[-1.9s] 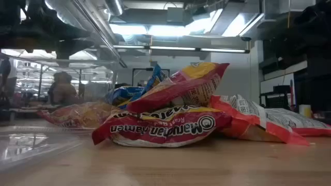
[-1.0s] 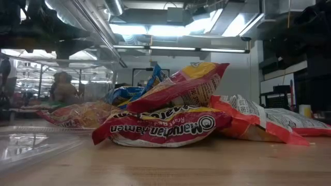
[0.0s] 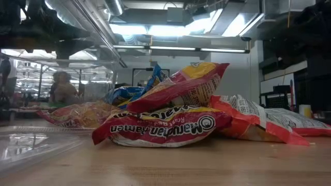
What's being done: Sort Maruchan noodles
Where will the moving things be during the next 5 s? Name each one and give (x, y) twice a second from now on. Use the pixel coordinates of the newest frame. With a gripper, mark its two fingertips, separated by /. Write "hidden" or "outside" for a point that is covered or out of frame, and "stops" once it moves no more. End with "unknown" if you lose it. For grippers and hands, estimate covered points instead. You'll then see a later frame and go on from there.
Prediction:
robot's left gripper: (92, 43)/(90, 35) (93, 42)/(91, 34) (92, 40)/(92, 33) (91, 38)/(91, 31) (91, 38)/(91, 31) (89, 35)/(90, 28) (88, 21)/(86, 7) (90, 9)/outside (112, 6)/outside (119, 21)/(124, 7) (132, 53)/(138, 42)
robot's right gripper: (274, 36)/(263, 46) (267, 32)/(259, 43) (265, 31)/(258, 41) (263, 18)/(258, 29) (267, 7)/(261, 20) (261, 20)/(259, 30) (265, 3)/(262, 21) (258, 8)/(264, 19) (250, 11)/(260, 18) (248, 31)/(256, 37) (240, 49)/(248, 49)

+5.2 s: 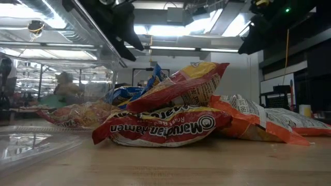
blue ramen packet: (127, 98) (127, 98) (127, 98) (127, 98) (127, 98) (127, 98) (127, 98) (124, 97) (123, 93) (125, 63) (123, 51)
robot's left gripper: (136, 60)/(143, 51) (137, 75)/(145, 69) (136, 78)/(145, 74) (148, 67)/(161, 65) (144, 78)/(158, 81) (139, 87)/(154, 92) (132, 95)/(146, 102) (127, 97)/(135, 103) (132, 95)/(132, 95) (132, 66)/(132, 66) (124, 16)/(124, 16)
robot's right gripper: (238, 54)/(247, 54) (236, 61)/(246, 60) (236, 61)/(246, 61) (236, 62)/(246, 62) (242, 72)/(251, 71) stops

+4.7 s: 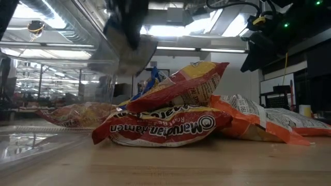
blue ramen packet: (126, 51) (122, 52) (118, 53) (109, 69) (101, 87) (99, 91) (99, 92) (102, 97) (103, 100) stops
robot's left gripper: (131, 46)/(131, 46) (137, 13)/(137, 13) (129, 47)/(129, 47) (114, 71)/(114, 71) (109, 84)/(109, 84) (106, 88)/(106, 88) (106, 89)/(106, 89) (106, 89)/(106, 89) (106, 87)/(108, 90) (116, 74)/(118, 77) (110, 79)/(113, 81)

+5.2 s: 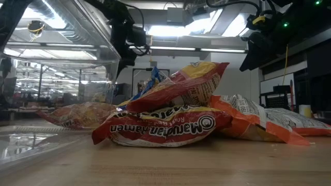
robot's left gripper: (111, 81)/(114, 82) (112, 92)/(115, 91) (104, 88)/(106, 90) (111, 96)/(113, 97) (119, 91)/(122, 91) (107, 98)/(109, 99) (115, 100)/(118, 100) (156, 61)/(158, 57) (165, 79)/(171, 72) (153, 96)/(164, 92) (162, 97)/(174, 89)

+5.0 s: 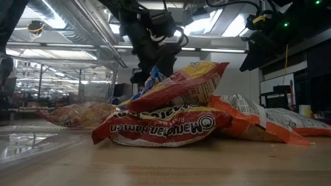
blue ramen packet: hidden hidden hidden hidden hidden (154, 66) (116, 66) (99, 78) (88, 87) (86, 91) (85, 93)
robot's left gripper: (162, 97)/(174, 89) (173, 95)/(186, 83) (180, 94)/(189, 84) (185, 87)/(187, 85) (185, 74)/(185, 74) (154, 54)/(154, 54) (118, 55)/(118, 55) (99, 63)/(99, 63) (93, 78)/(93, 78) (90, 81)/(90, 81) (84, 81)/(84, 81)

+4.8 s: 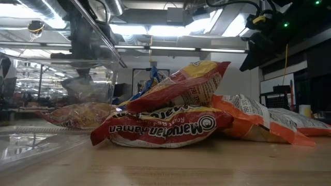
robot's left gripper: (85, 81)/(85, 81) (83, 81)/(83, 81) (84, 90)/(85, 90) (80, 90)/(86, 90) (90, 78)/(96, 77) (117, 57)/(122, 52) (137, 42)/(140, 36) stops
robot's right gripper: (240, 71)/(248, 69) (240, 71)/(248, 68) (240, 71)/(248, 68) (243, 73)/(250, 69) (242, 73)/(250, 70) (225, 61)/(230, 61) (184, 83)/(181, 71) (178, 104)/(181, 95) (164, 97)/(174, 102) (160, 105)/(171, 114) (167, 110)/(169, 111)

